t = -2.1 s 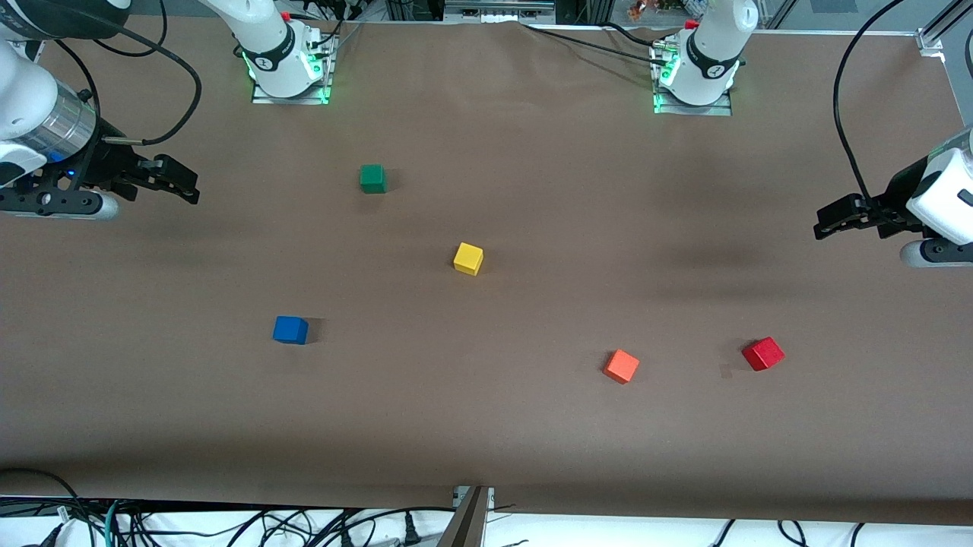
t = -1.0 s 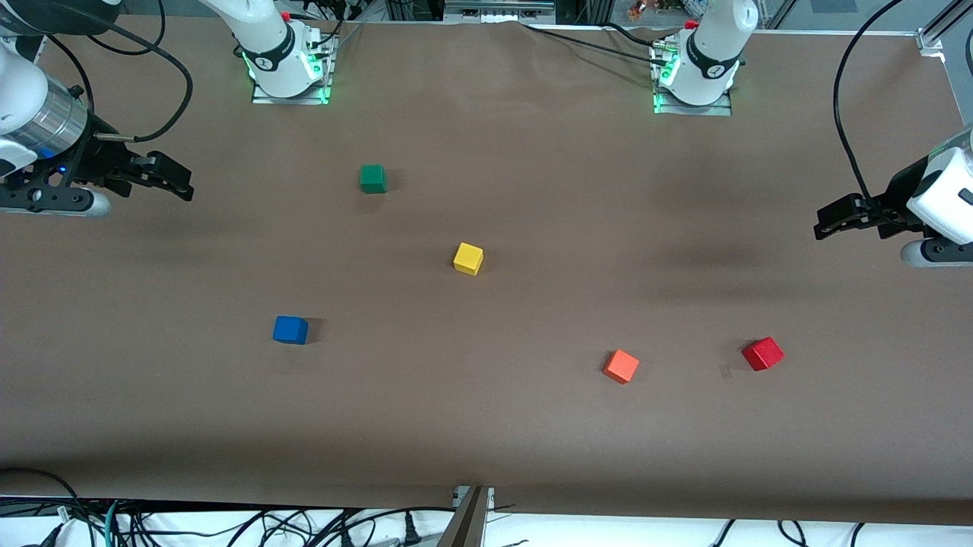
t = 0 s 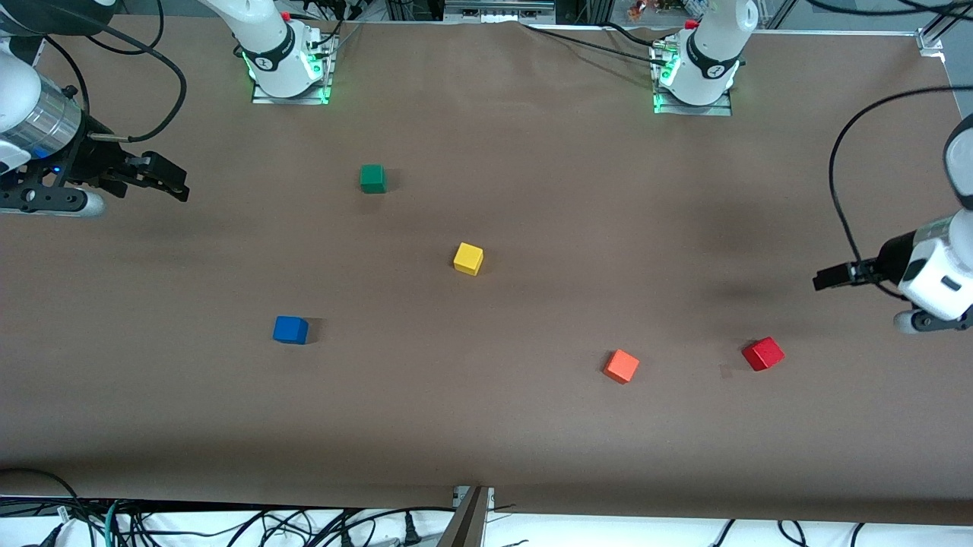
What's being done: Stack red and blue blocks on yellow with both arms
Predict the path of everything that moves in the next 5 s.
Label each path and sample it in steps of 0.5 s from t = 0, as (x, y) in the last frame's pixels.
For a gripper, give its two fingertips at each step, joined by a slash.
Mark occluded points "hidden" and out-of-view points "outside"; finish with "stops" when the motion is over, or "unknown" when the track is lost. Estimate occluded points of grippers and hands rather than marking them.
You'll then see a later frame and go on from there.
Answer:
red block: (763, 354) (763, 354) (763, 354) (763, 354) (763, 354) (763, 354) (764, 353) (763, 354) (734, 354) (646, 331) (553, 287)
robot's left gripper: (816, 284)/(866, 278) (795, 329)/(838, 313) (771, 351)/(806, 331) (744, 359)/(776, 338) (742, 355)/(773, 334) (745, 357)/(775, 336) (747, 357)/(773, 339) (755, 355)/(774, 342) (735, 361)/(756, 352) (623, 327)/(649, 325) (523, 275)/(549, 277)
robot's right gripper: (127, 193)/(184, 196) (126, 193)/(183, 196) (126, 193)/(183, 197) (126, 193)/(183, 197) (126, 193)/(183, 197) (126, 193)/(183, 197) (126, 193)/(183, 197) (126, 193)/(183, 197) (127, 193)/(183, 197) (137, 210)/(193, 214) (149, 226)/(203, 226)

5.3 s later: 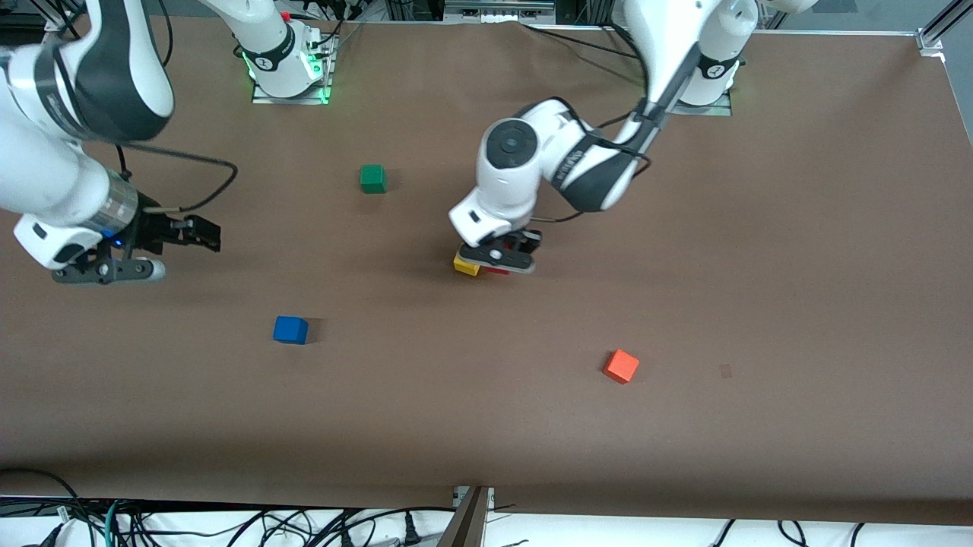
red block: (496, 260) (475, 238) (465, 228) (464, 236) (464, 244) (466, 248) stops
blue block: (290, 330) (290, 330) (290, 330) (290, 330) (289, 329) (286, 328) (283, 324) (279, 312) (278, 304) (301, 300) (369, 287)
robot's left gripper: (487, 251)/(512, 255) (457, 237)/(480, 243) (450, 225)/(472, 233) (449, 235)/(471, 243) (452, 243)/(474, 251) (454, 244)/(476, 252) (454, 244)/(476, 252) (456, 244)/(477, 252) (451, 243)/(483, 255) (478, 256)/(522, 267) (599, 310)/(656, 309)
robot's right gripper: (162, 248)/(215, 246) (185, 285)/(232, 282) (215, 315)/(258, 312) (253, 332)/(294, 328) (263, 335)/(302, 334) (273, 336)/(296, 337) (265, 327)/(289, 329) (256, 315)/(281, 317) (263, 309)/(289, 312) (282, 306)/(308, 309) (347, 292)/(373, 296)

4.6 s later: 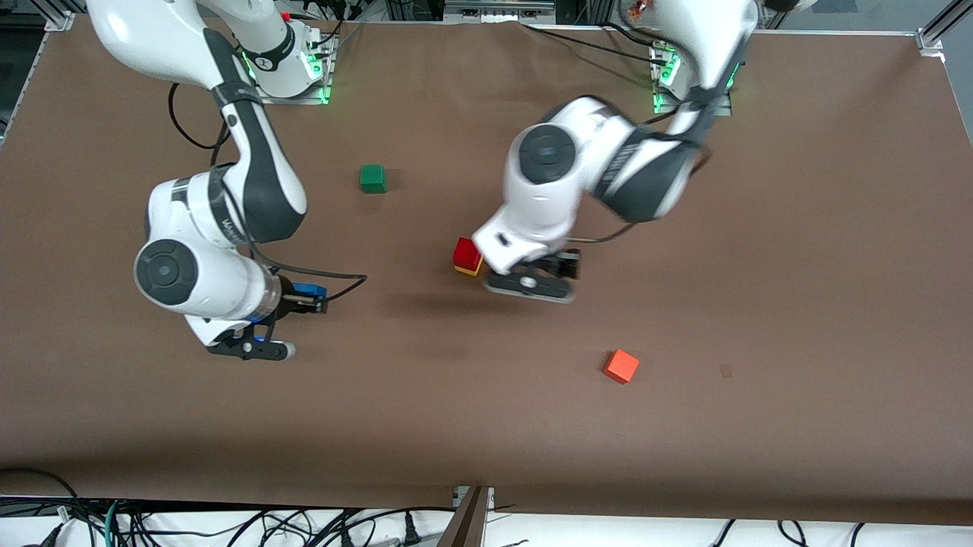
blue block: (309, 298) (390, 284) (448, 279) (469, 261) (475, 250) (476, 246) (471, 246) stops
robot's left gripper: (500, 268)/(548, 276) (637, 320)/(695, 318) (775, 345)/(831, 331) (848, 312)/(912, 302) (837, 248)/(900, 241) (817, 232)/(873, 226) stops
robot's right gripper: (291, 304)/(317, 307) (371, 289)/(397, 293) (434, 283)/(458, 288) (450, 261)/(474, 266) (451, 253)/(475, 259) (454, 246)/(478, 252) (452, 247)/(476, 253) (445, 246)/(479, 255) (440, 246)/(481, 256) (413, 251)/(458, 263) (304, 254)/(356, 274)

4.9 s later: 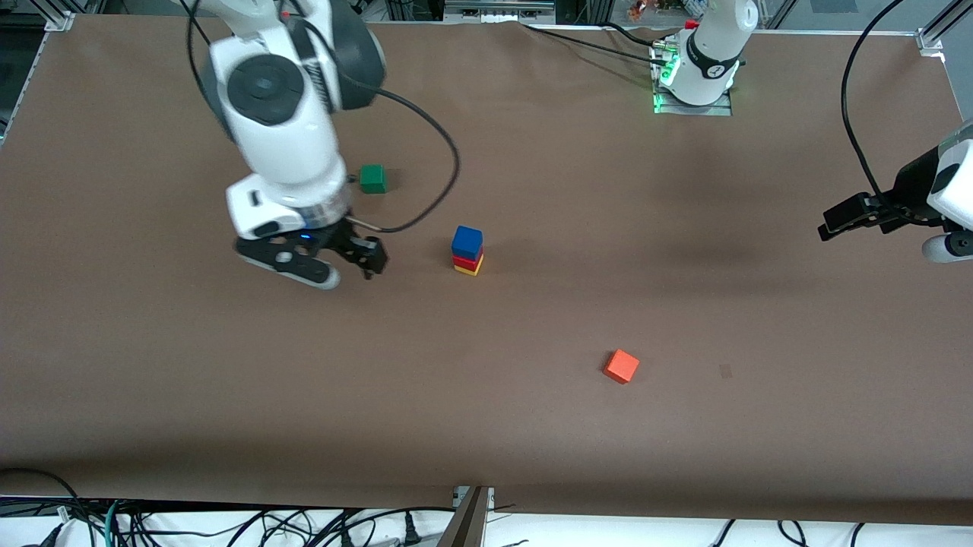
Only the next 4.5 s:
robot's right gripper: (317, 255)/(367, 274) (266, 241)/(321, 257) (220, 200)/(279, 210) (221, 200)/(274, 205) (223, 207)/(274, 214) (215, 215)/(262, 226) (186, 211)/(231, 225) (185, 209)/(230, 223) (176, 194)/(222, 209) (137, 178)/(189, 178)

